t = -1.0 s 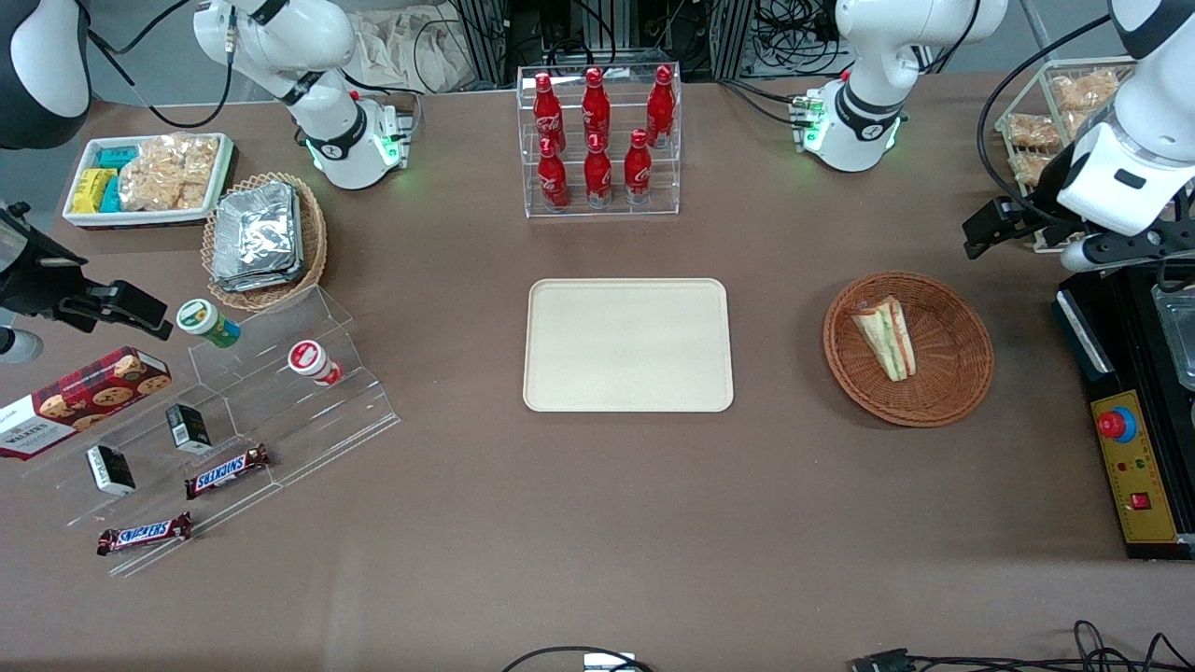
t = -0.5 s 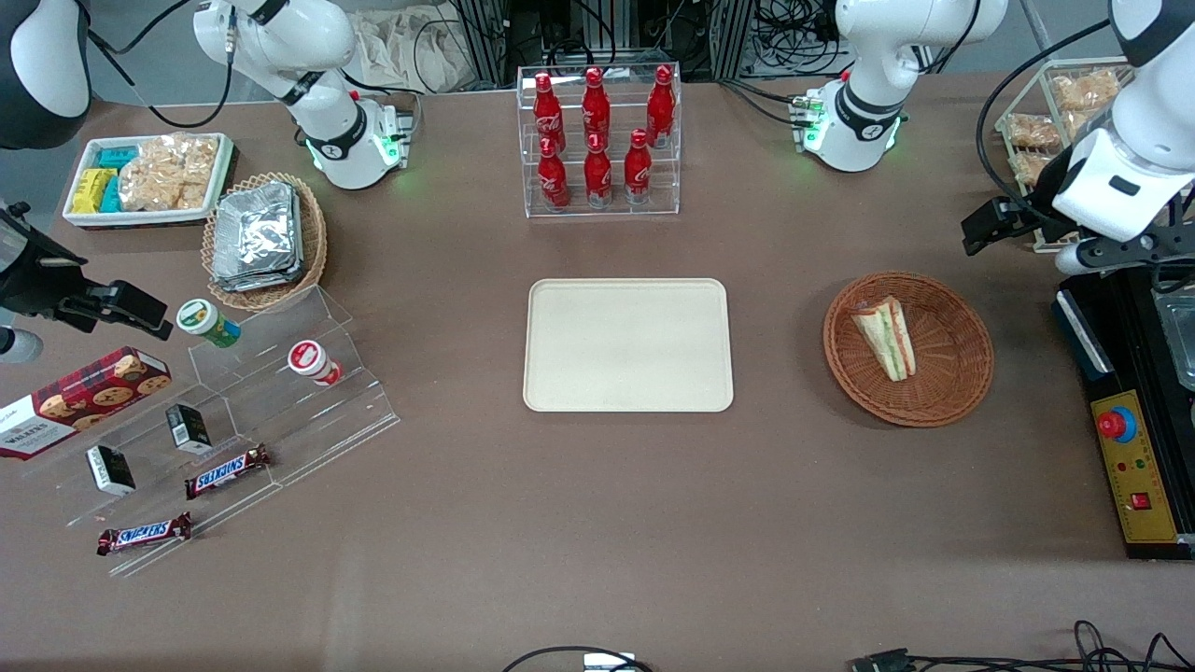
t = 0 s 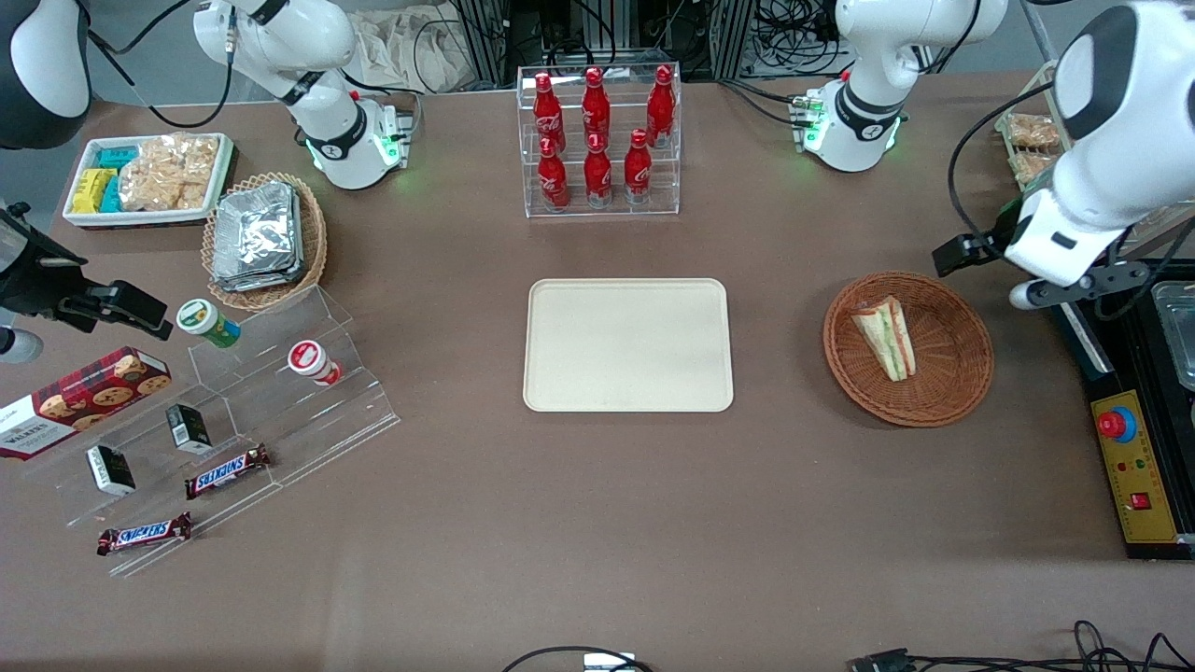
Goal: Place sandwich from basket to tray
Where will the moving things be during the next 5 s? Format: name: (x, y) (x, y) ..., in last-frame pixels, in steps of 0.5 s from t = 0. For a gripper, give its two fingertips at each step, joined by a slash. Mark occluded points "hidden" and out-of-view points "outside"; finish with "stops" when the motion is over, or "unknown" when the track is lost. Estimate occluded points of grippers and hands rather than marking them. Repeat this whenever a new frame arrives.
wrapped triangular sandwich: (887, 338) (887, 338) (887, 338) (887, 338) (927, 310) (939, 279) (786, 293) (710, 319) (705, 340) (702, 353) (702, 353)
gripper: (942, 270)/(1006, 256) (893, 317)/(939, 293) (863, 331)/(903, 307) (865, 327)/(890, 313) (898, 306)/(913, 299) (960, 244)/(974, 240) (756, 240)/(768, 238) (699, 284)/(710, 282) (697, 326)/(706, 325) (688, 335)/(712, 331) (692, 326)/(747, 314)

